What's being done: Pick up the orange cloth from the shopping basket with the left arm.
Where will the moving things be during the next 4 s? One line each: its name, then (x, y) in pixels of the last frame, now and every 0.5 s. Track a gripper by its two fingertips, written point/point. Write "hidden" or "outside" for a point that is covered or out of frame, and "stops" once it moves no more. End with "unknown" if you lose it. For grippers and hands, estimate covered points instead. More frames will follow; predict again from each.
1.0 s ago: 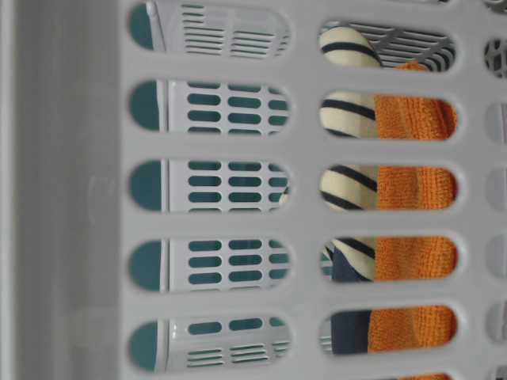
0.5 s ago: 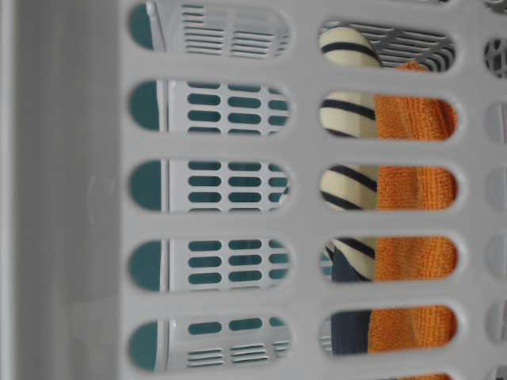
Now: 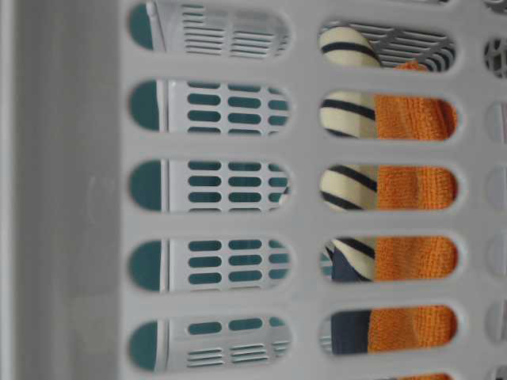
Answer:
orange cloth: (418, 225) (418, 225) (418, 225) (421, 227) (381, 226) (309, 222) (161, 215) hidden hidden
black robot gripper: outside (194, 222)/(200, 234) (309, 204)/(304, 241) (422, 214)/(420, 235) (418, 218)/(417, 231) (327, 218)/(326, 229) (184, 220)/(182, 230) outside outside

